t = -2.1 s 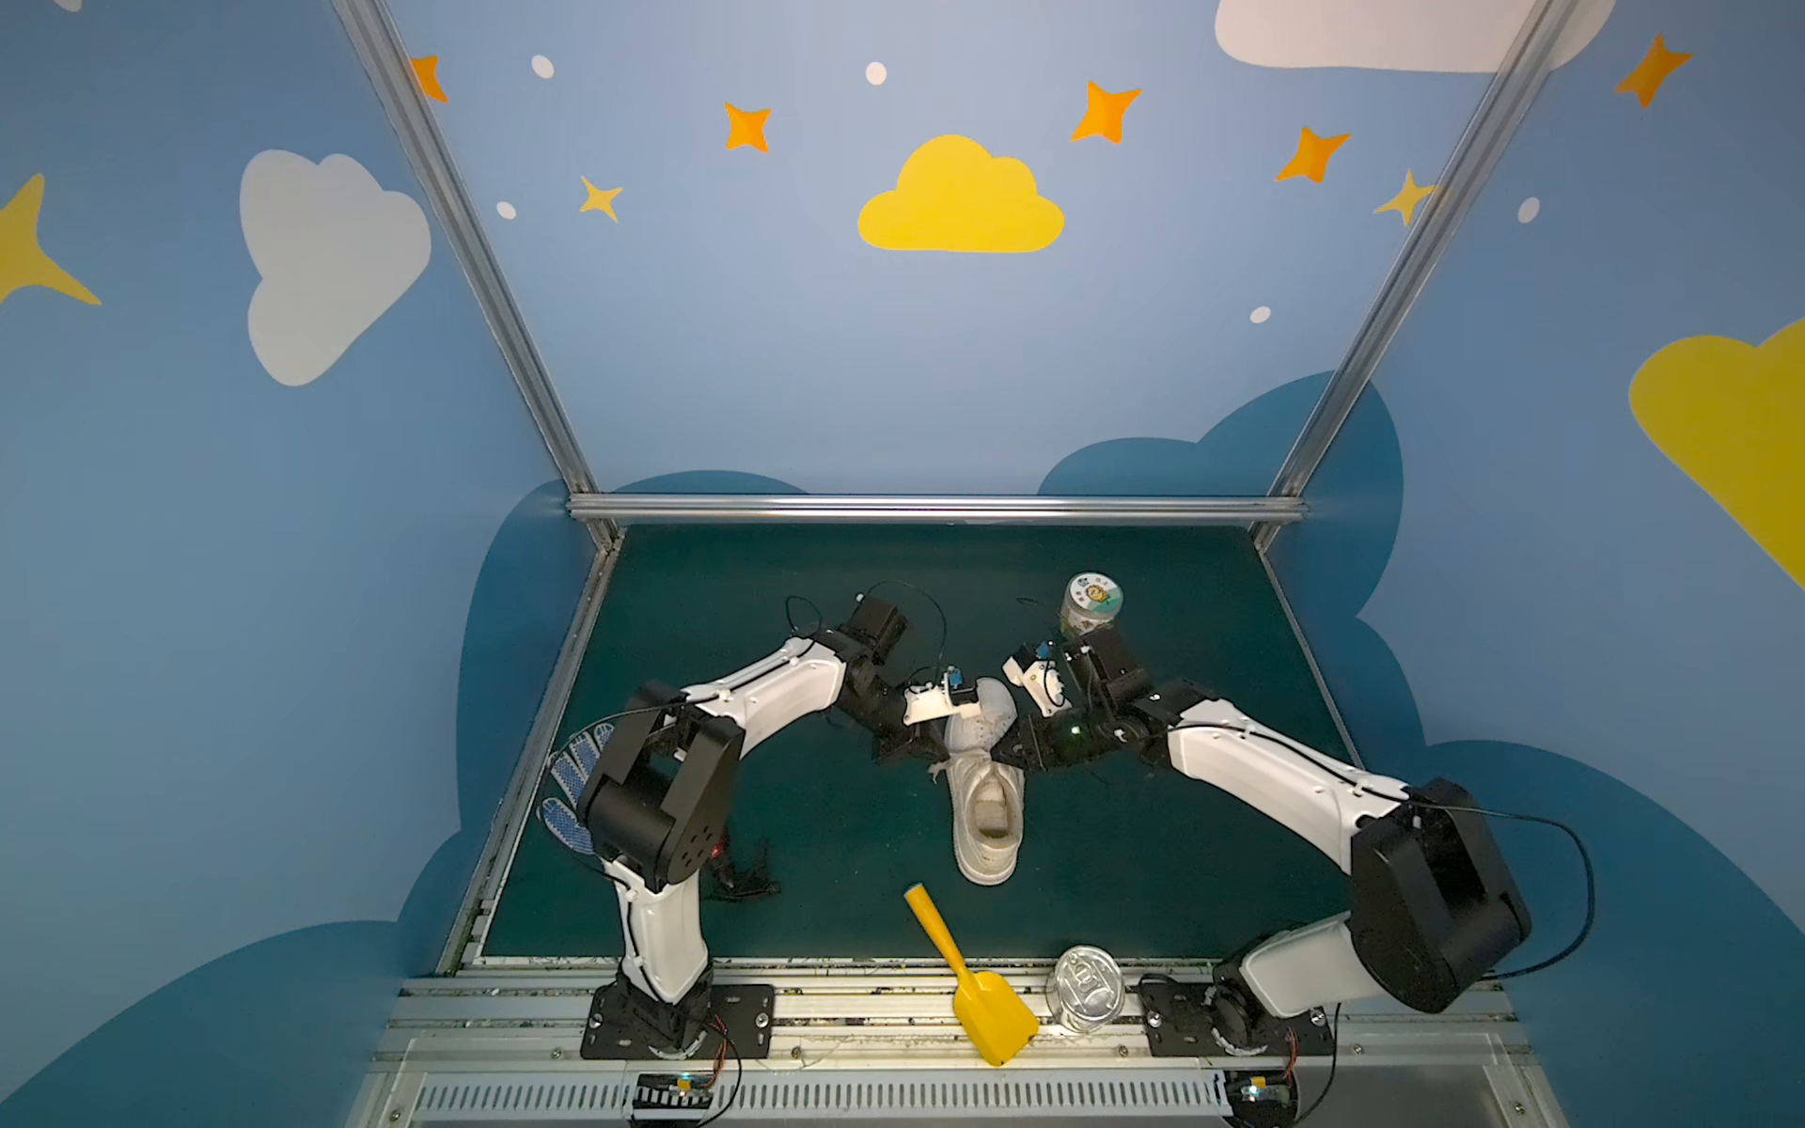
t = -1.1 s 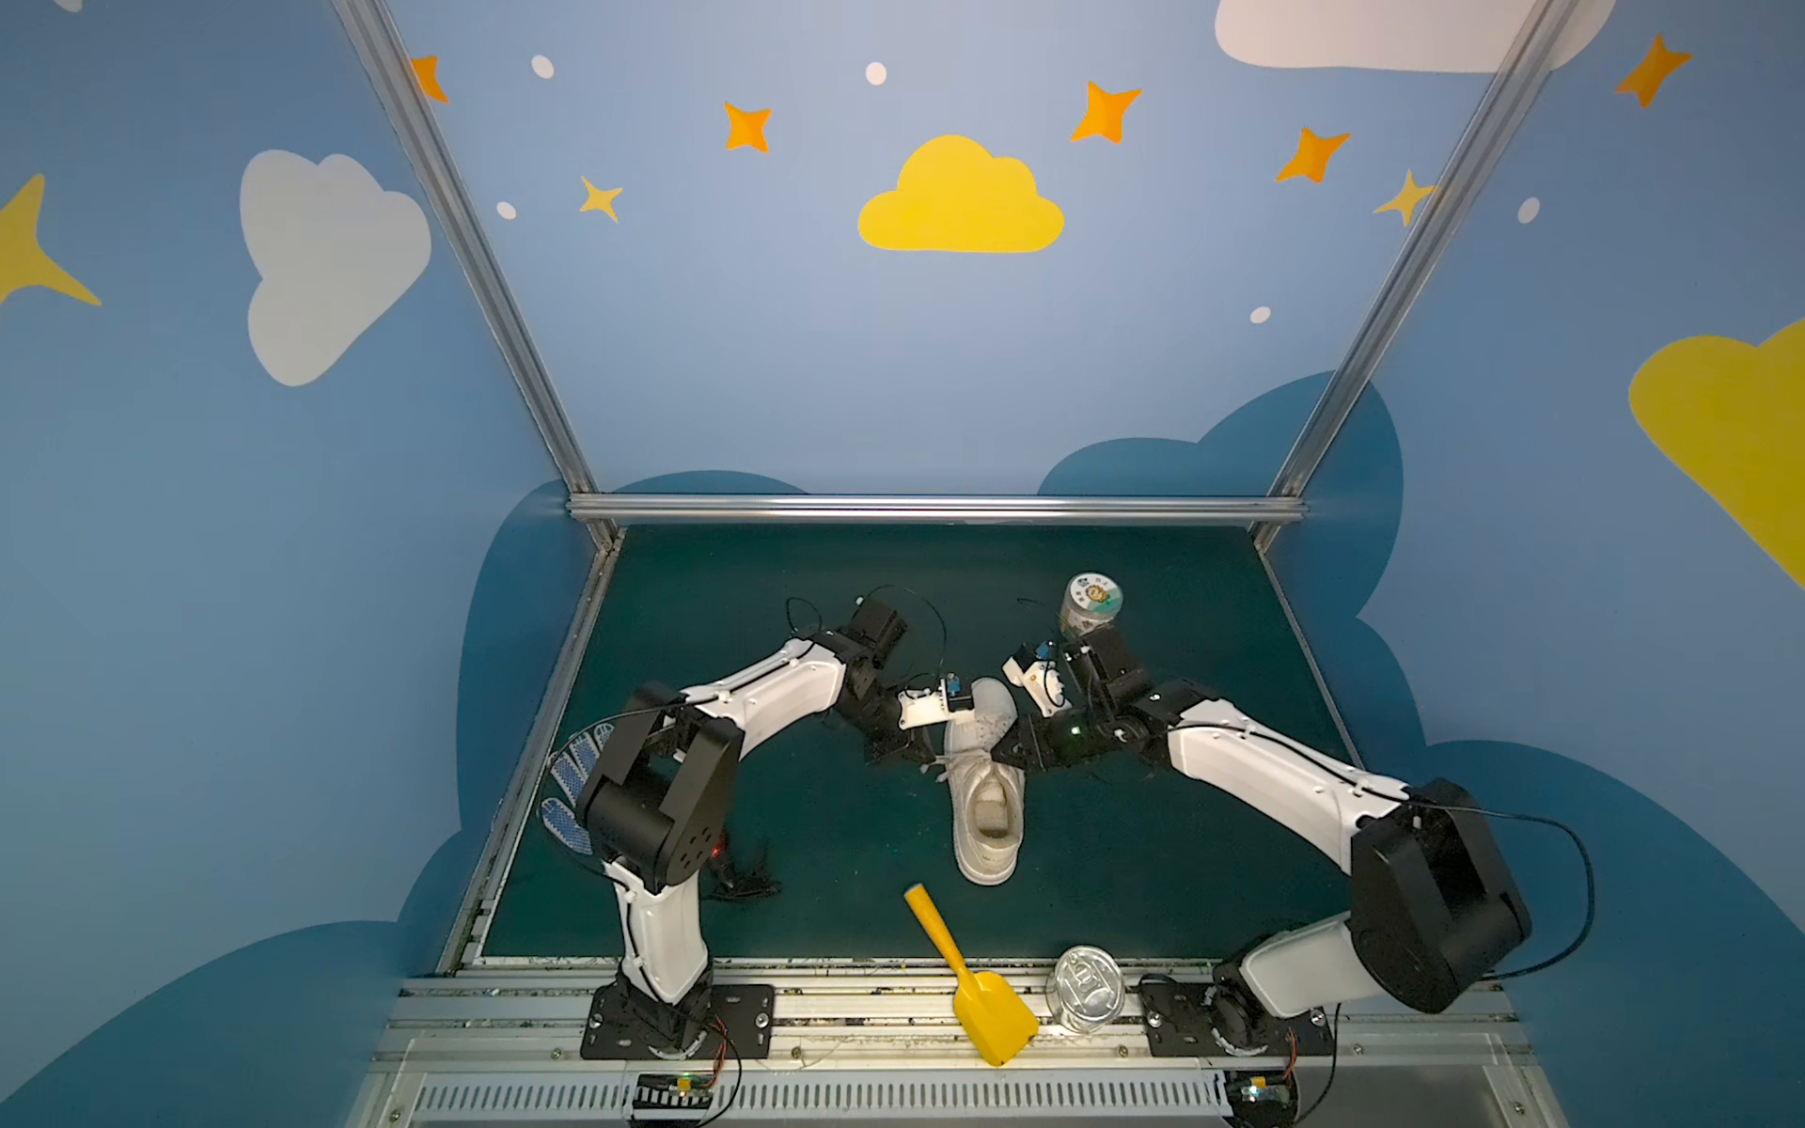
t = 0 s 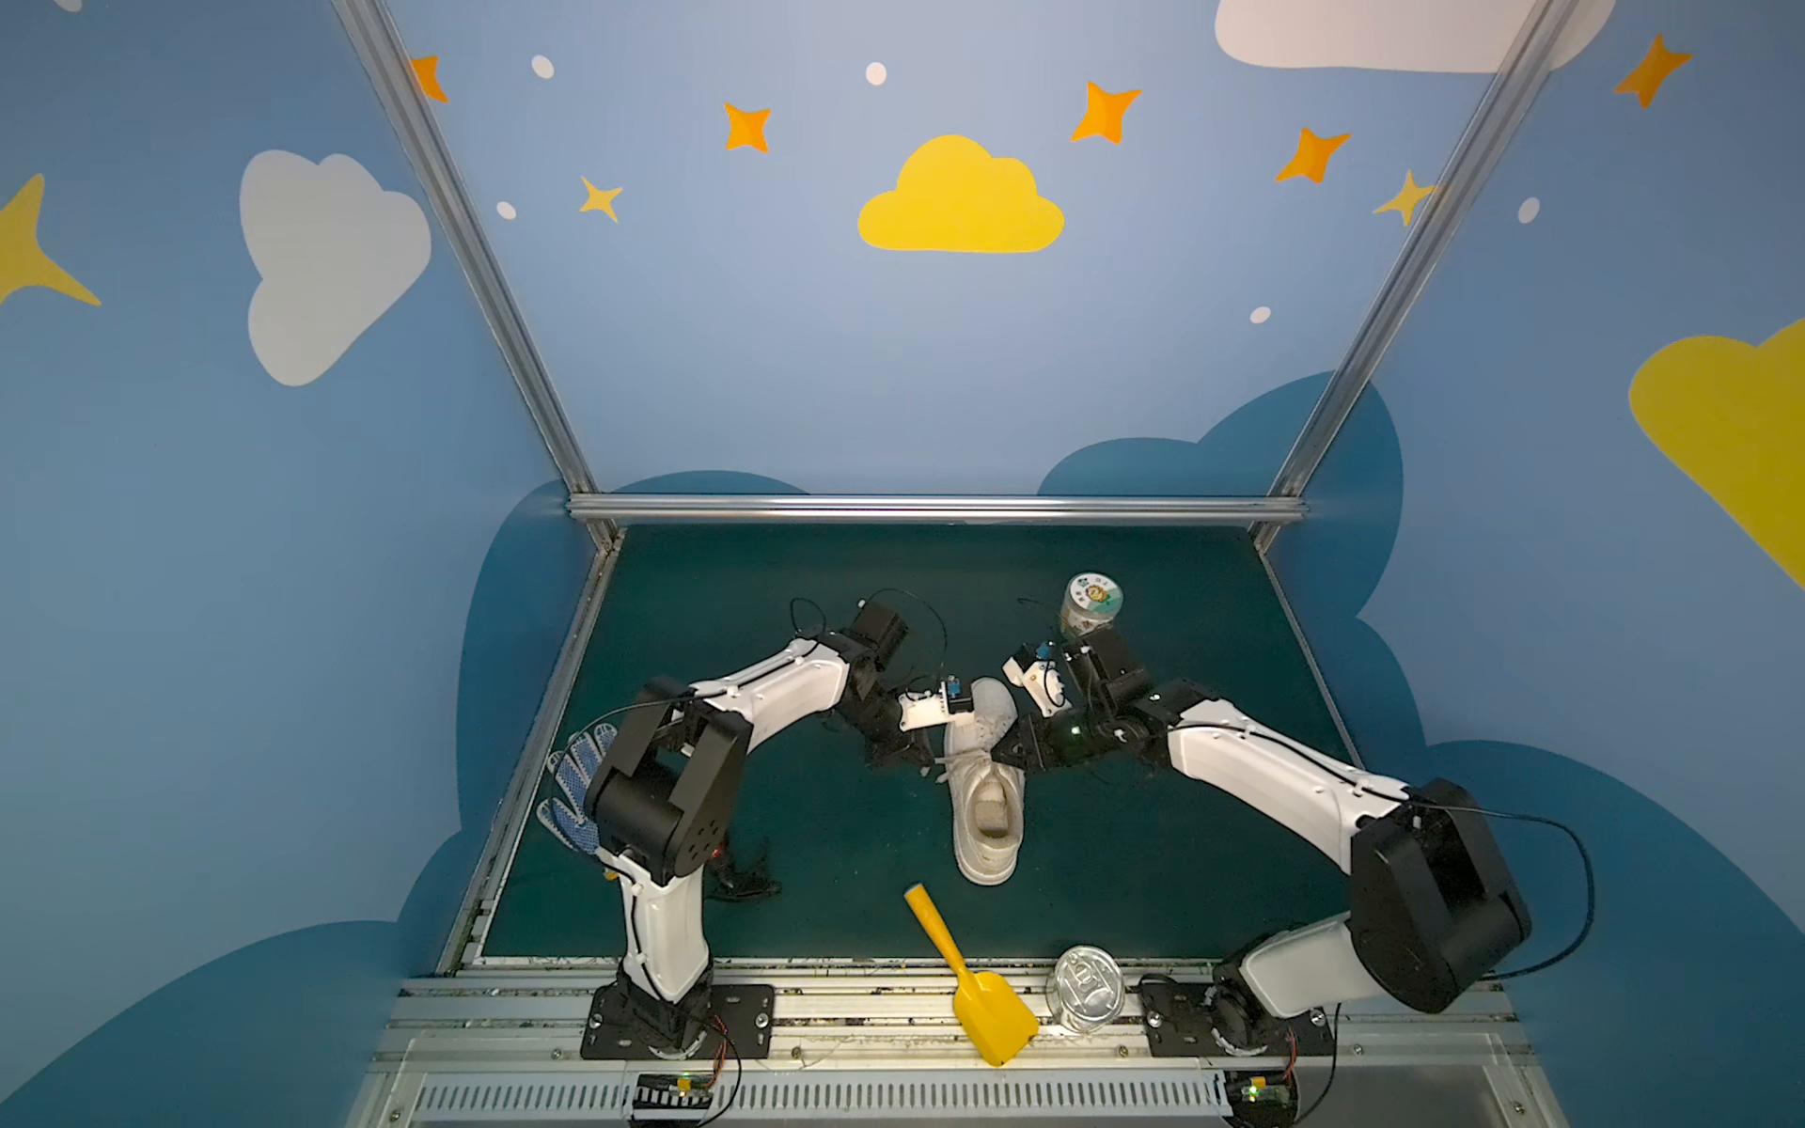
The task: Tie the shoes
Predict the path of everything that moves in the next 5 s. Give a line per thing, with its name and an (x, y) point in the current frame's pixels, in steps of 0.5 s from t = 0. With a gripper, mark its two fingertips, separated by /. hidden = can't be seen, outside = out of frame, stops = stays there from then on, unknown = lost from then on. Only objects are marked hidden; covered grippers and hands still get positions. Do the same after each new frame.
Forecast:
left gripper: (934, 764)/(939, 756) (934, 764)/(939, 756) (936, 764)/(945, 753) (911, 750)/(925, 739) (911, 750)/(925, 739) (908, 756)/(924, 742) (904, 755)/(920, 741) (877, 750)/(887, 729) (785, 735)/(788, 699) (776, 732)/(777, 695) (766, 728)/(766, 692)
right gripper: (996, 759)/(993, 750) (996, 759)/(993, 750) (993, 761)/(990, 753) (1023, 744)/(1020, 733) (1038, 742)/(1035, 733) (1029, 742)/(1026, 733) (1034, 762)/(1032, 750) (1082, 744)/(1079, 722) (1145, 750)/(1142, 711) (1146, 737)/(1142, 701) (1148, 725)/(1142, 690)

